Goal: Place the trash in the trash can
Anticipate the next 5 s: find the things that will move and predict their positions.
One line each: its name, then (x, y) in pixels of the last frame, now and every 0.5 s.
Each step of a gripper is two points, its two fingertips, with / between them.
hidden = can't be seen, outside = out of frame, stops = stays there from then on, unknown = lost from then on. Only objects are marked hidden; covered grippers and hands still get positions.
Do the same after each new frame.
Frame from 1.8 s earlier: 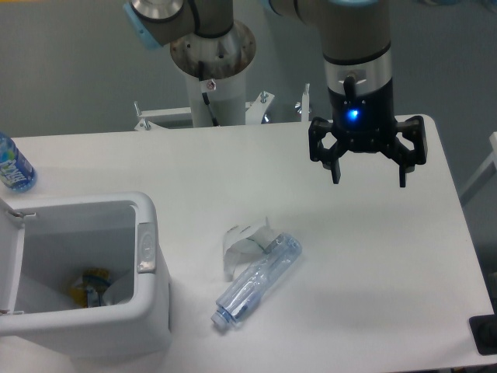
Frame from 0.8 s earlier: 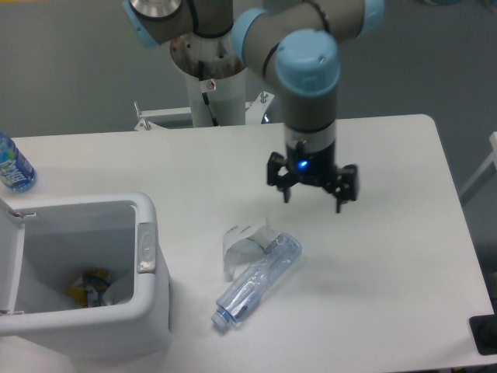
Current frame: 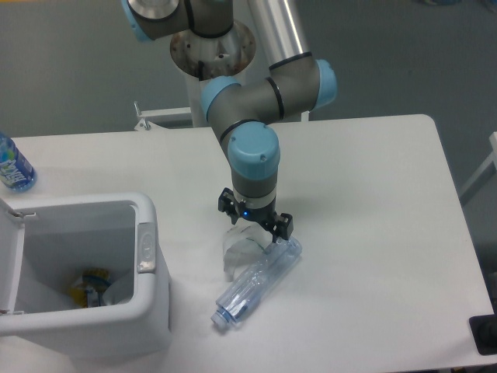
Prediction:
crumpled white wrapper: (247, 249) (256, 251) (262, 251) (250, 239) (233, 251) (151, 260) (114, 271) (112, 277) stops
clear plastic bottle: (258, 281) (264, 285) stops
gripper: (274, 239)/(237, 222) (258, 234)/(257, 234) (259, 225)/(259, 225) (241, 207)/(241, 207) (250, 209)/(250, 209) (152, 211)/(152, 211) (126, 232)/(67, 209) (163, 228)/(94, 205) (266, 237)/(204, 222) (327, 261)/(282, 239) (313, 286)/(275, 260)

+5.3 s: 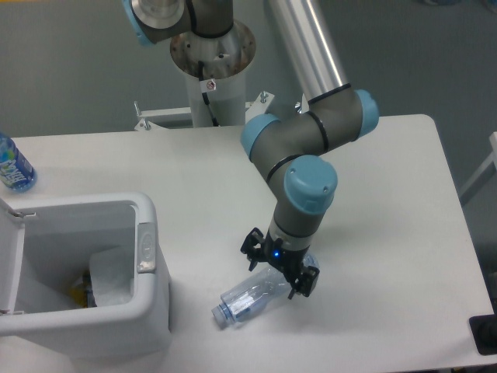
clear plastic bottle: (266, 287) (266, 287) (266, 287) (266, 287) (264, 285) (267, 286) (291, 304) (269, 310) (112, 291) hidden hidden
gripper: (291, 295)/(254, 269) (269, 304)/(234, 278) (262, 313)/(228, 287) (263, 313)/(230, 287) (258, 314)/(233, 295) (258, 313)/(235, 296) (301, 343)/(267, 330) (326, 329)/(277, 326) (126, 312)/(72, 301) (51, 317)/outside (136, 306)/(58, 290)

